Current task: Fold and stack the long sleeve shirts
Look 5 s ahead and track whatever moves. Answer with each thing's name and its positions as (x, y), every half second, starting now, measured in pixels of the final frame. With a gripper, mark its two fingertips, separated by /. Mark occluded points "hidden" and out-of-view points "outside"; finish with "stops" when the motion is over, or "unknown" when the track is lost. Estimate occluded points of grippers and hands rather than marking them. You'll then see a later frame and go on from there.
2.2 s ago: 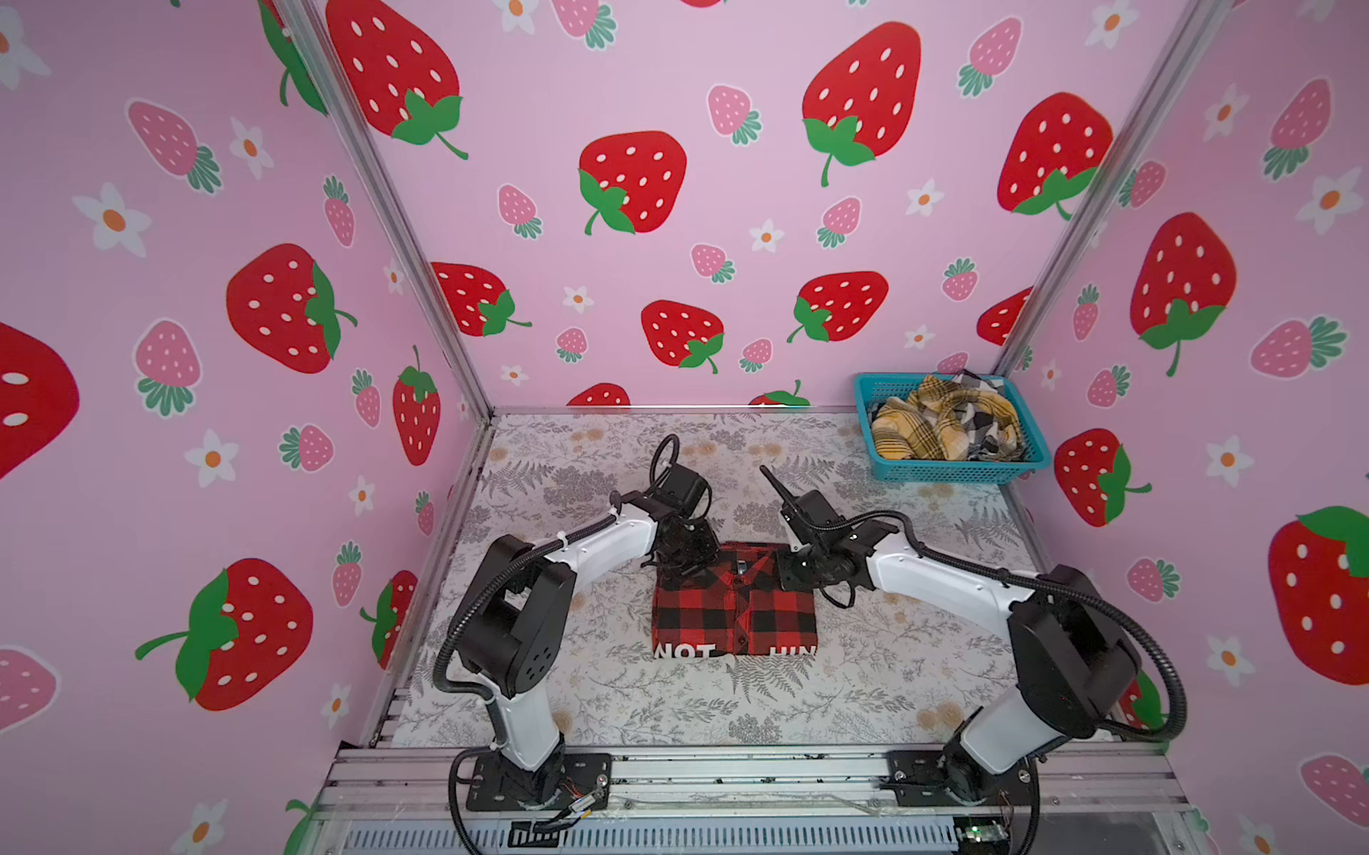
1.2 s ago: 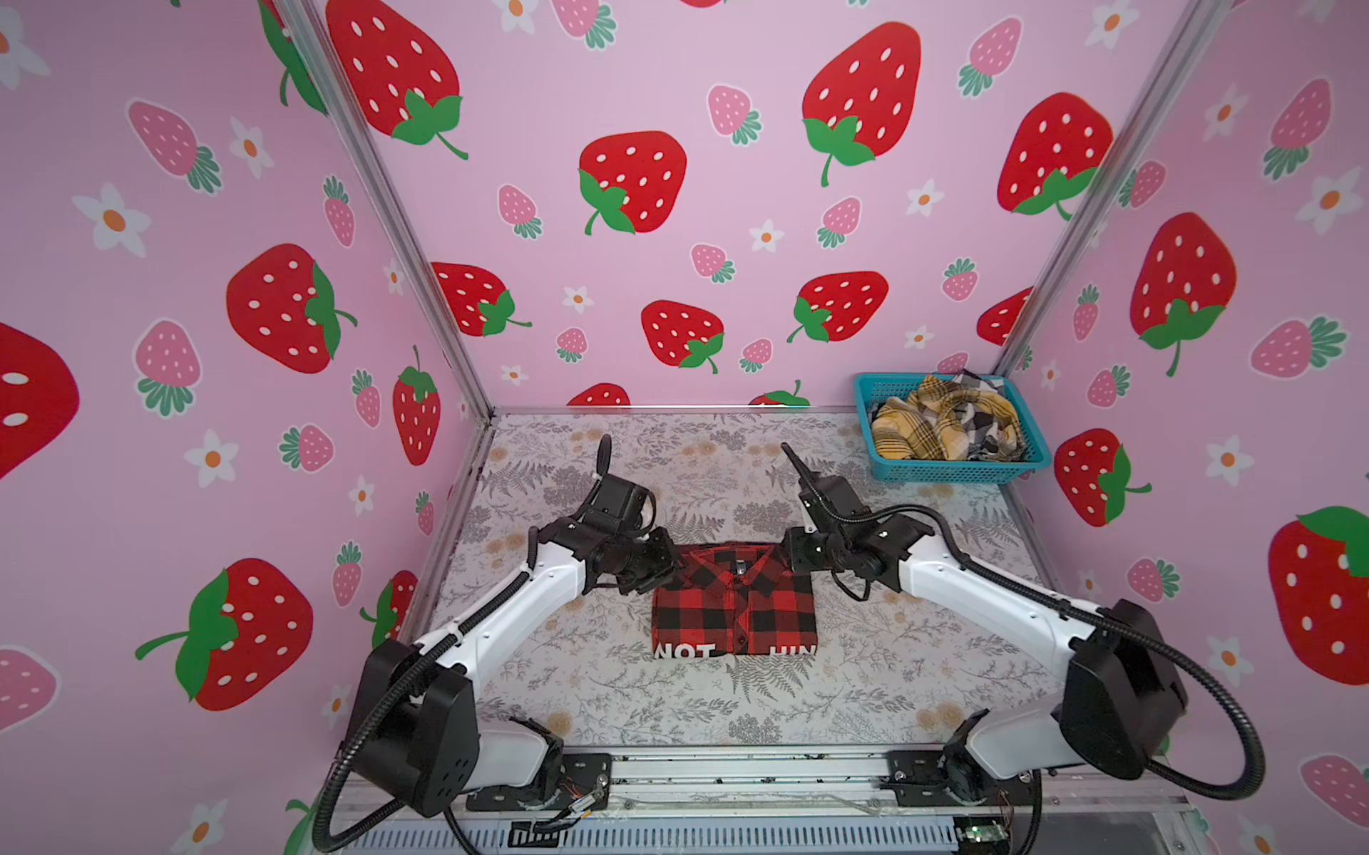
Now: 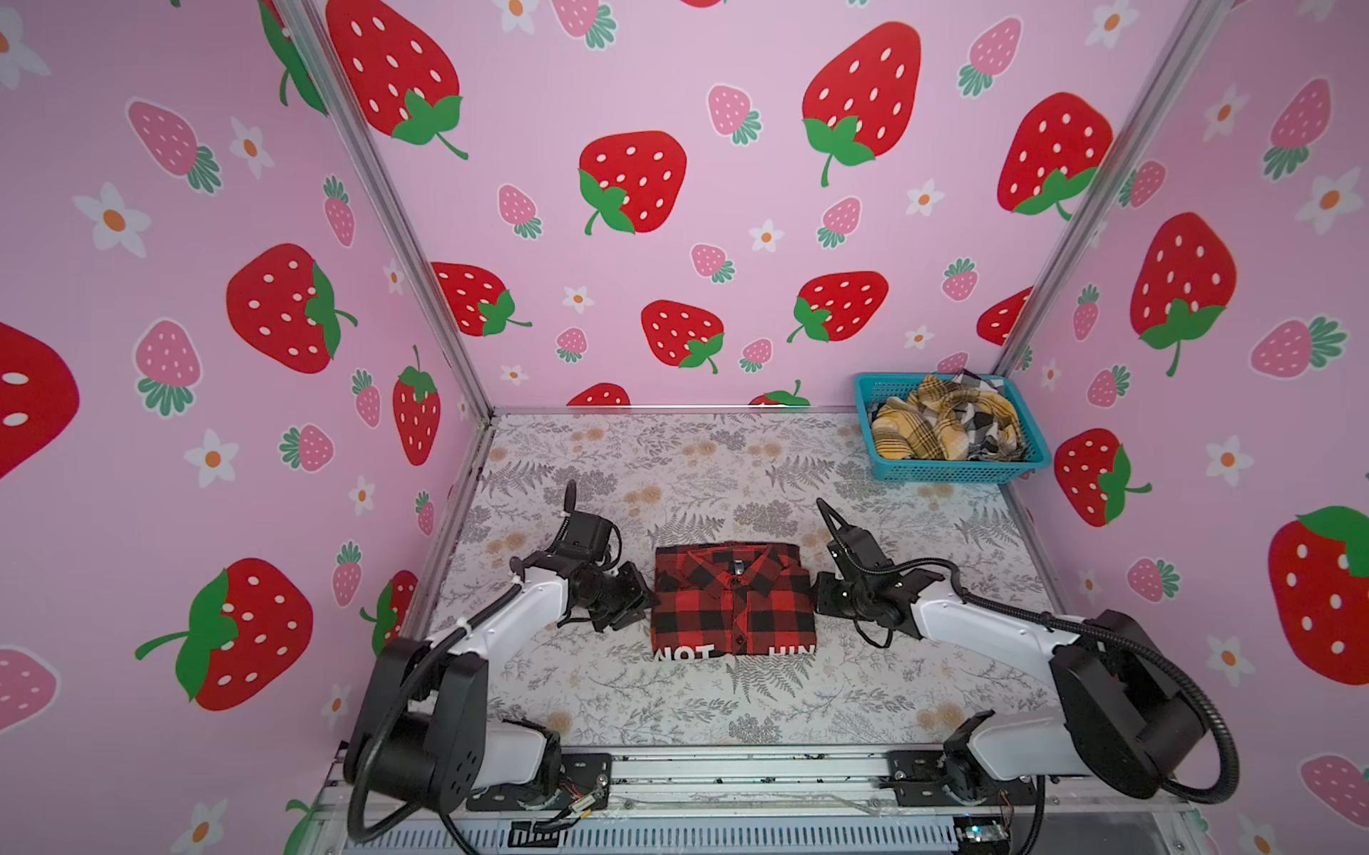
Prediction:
robot's left gripper: (646, 614)/(660, 603) (617, 610)/(643, 586) (621, 610)/(644, 587) (620, 617)/(647, 592) (640, 623)/(667, 597) (648, 615)/(674, 589) (659, 606)/(681, 581) (659, 607)/(680, 582) (652, 610)/(674, 586) (666, 603)/(681, 581) (676, 597)/(688, 578)
robot's right gripper: (812, 593)/(828, 596) (811, 592)/(833, 597) (808, 592)/(833, 597) (812, 595)/(838, 601) (815, 595)/(837, 602) (815, 596)/(836, 603) (819, 592)/(839, 599) (816, 573)/(836, 579) (805, 579)/(824, 584) (782, 577)/(801, 581) (778, 576)/(796, 579)

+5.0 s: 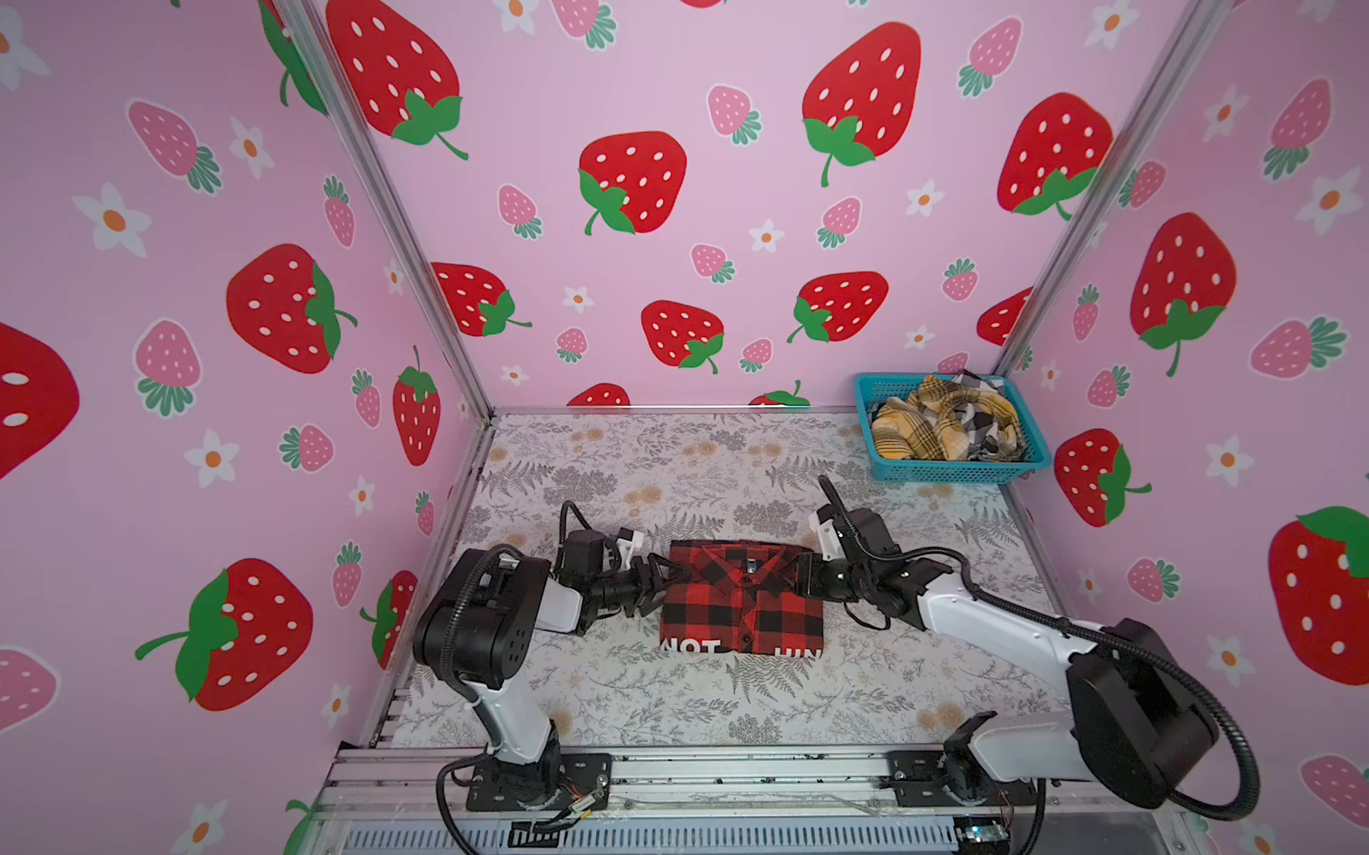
robot's left gripper: (676, 597)/(688, 578) (675, 596)/(688, 578) (678, 593)/(691, 579) (683, 594)/(684, 593) (671, 602)/(672, 601) (665, 603)/(666, 601) (662, 600)/(663, 599) (666, 597)/(667, 596) (654, 602)/(677, 578) (658, 623)/(678, 598) (669, 612)/(673, 607)
robot's right gripper: (778, 576)/(796, 579) (783, 583)/(800, 587) (782, 591)/(799, 594) (780, 590)/(797, 594) (782, 583)/(799, 586) (798, 587)/(816, 590) (804, 595)/(821, 598) (804, 600)/(822, 603) (793, 593)/(811, 596) (778, 580)/(795, 582) (777, 581)/(793, 583)

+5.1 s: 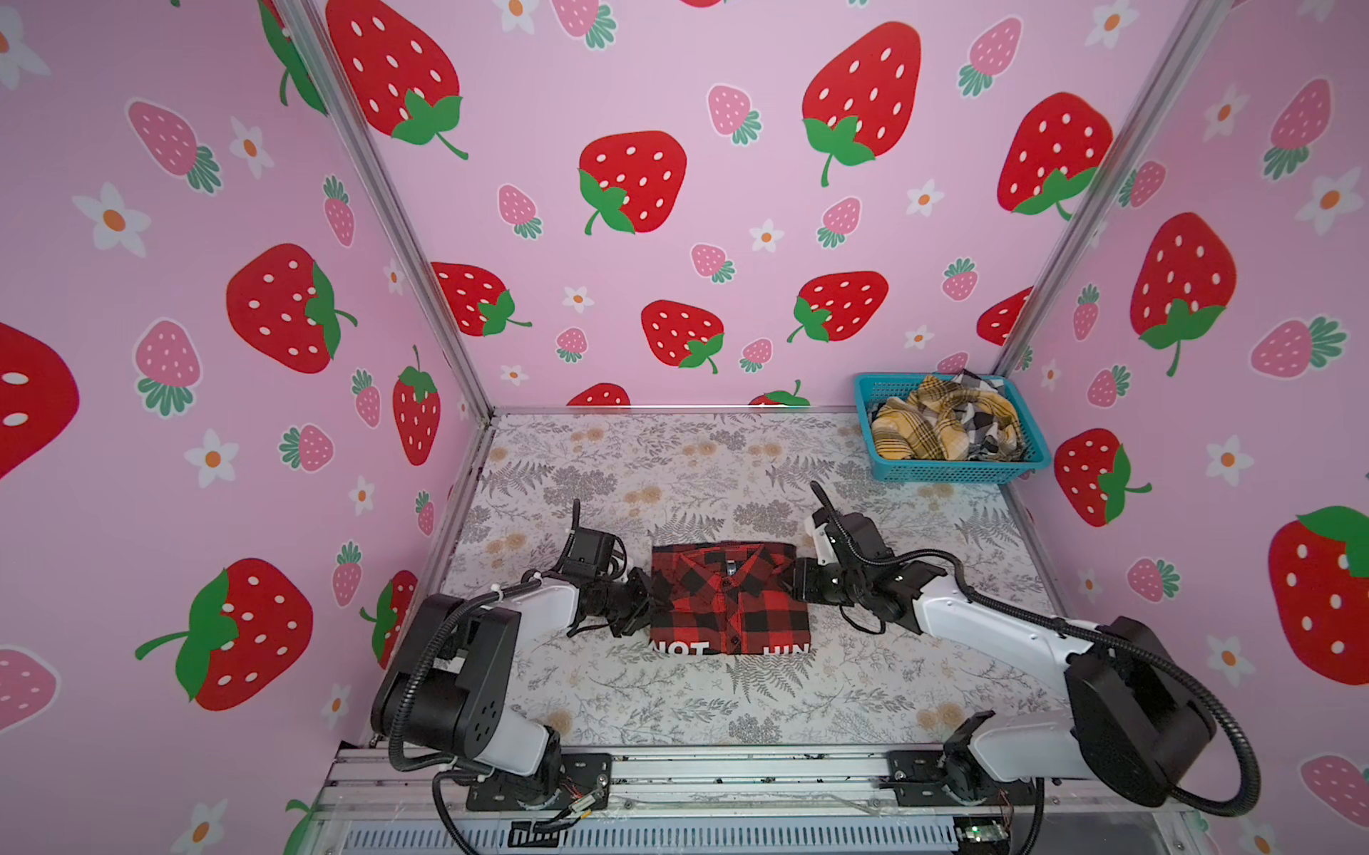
red and black plaid shirt: (729, 598) (723, 598) (716, 596) (713, 591) (703, 581) (645, 561) (588, 541) (547, 524) (538, 514) stops
robot's left gripper: (668, 611)/(672, 607) (664, 607)/(666, 605) (657, 602)/(660, 600) (655, 600)/(658, 597) (650, 586)/(653, 584) (594, 541)/(597, 539) (525, 524)/(529, 523) (492, 525)/(496, 524) (481, 517)/(494, 513) (458, 520)/(475, 509) (476, 544)/(481, 539)
robot's right gripper: (777, 580)/(793, 583) (777, 574)/(794, 576) (792, 570)/(810, 572) (823, 572)/(850, 579) (815, 571)/(840, 577) (806, 566)/(829, 571) (789, 578)/(809, 582) stops

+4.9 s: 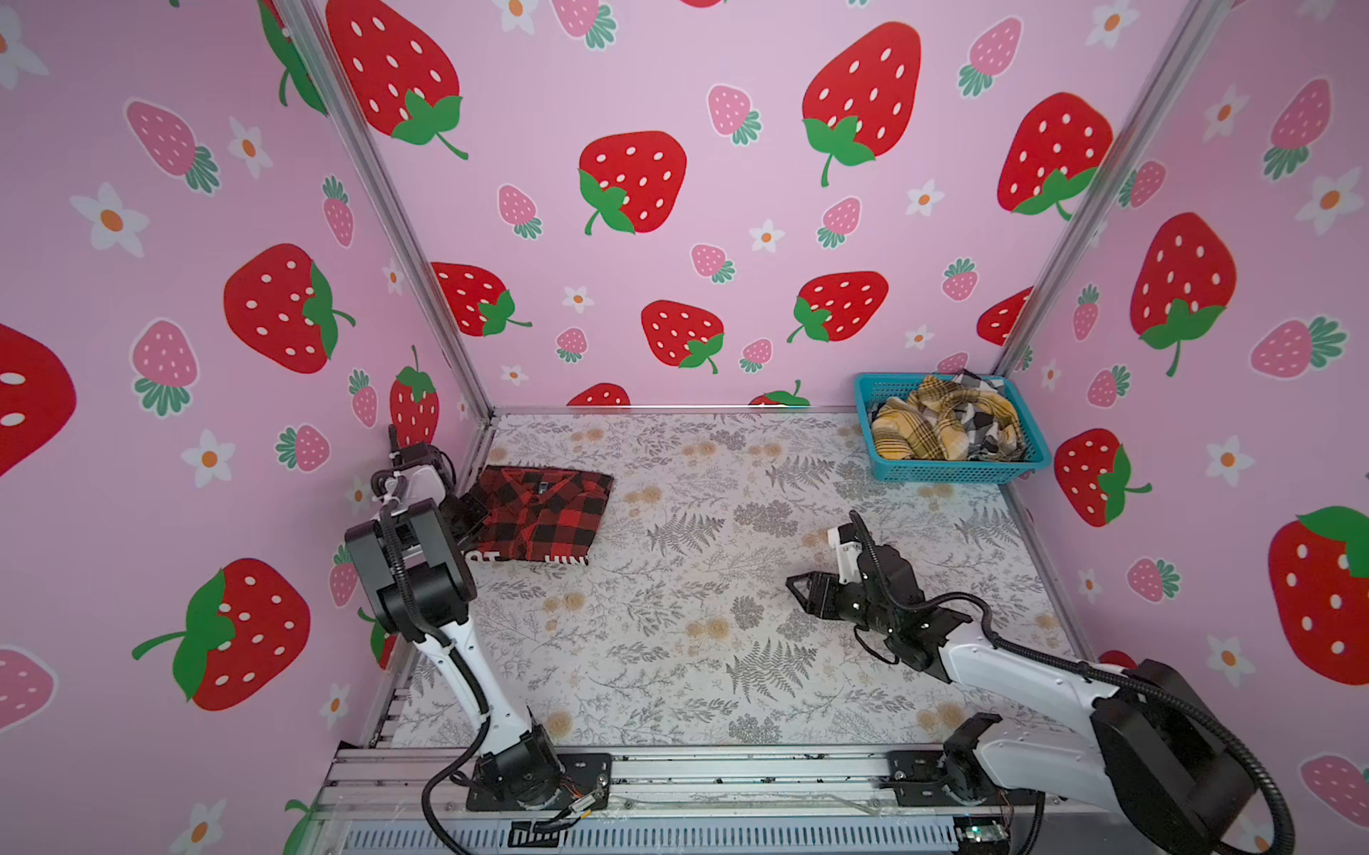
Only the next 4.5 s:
robot's left gripper: (476, 544)/(481, 539) (488, 553)/(491, 548) (520, 552)/(538, 532) (565, 560)/(582, 542) (562, 552)/(587, 525) (527, 513)/(576, 492) (511, 555)/(562, 537) (530, 536)/(578, 524) (547, 535)/(595, 529) (551, 531)/(600, 528)
robot's right gripper: (787, 583)/(806, 585) (791, 582)/(809, 584) (796, 577)/(816, 579) (804, 580)/(824, 583) (808, 567)/(829, 570) (853, 514)/(898, 518) (952, 534)/(1000, 557) (954, 542)/(1003, 564) (912, 520)/(966, 528) (910, 520)/(965, 528)

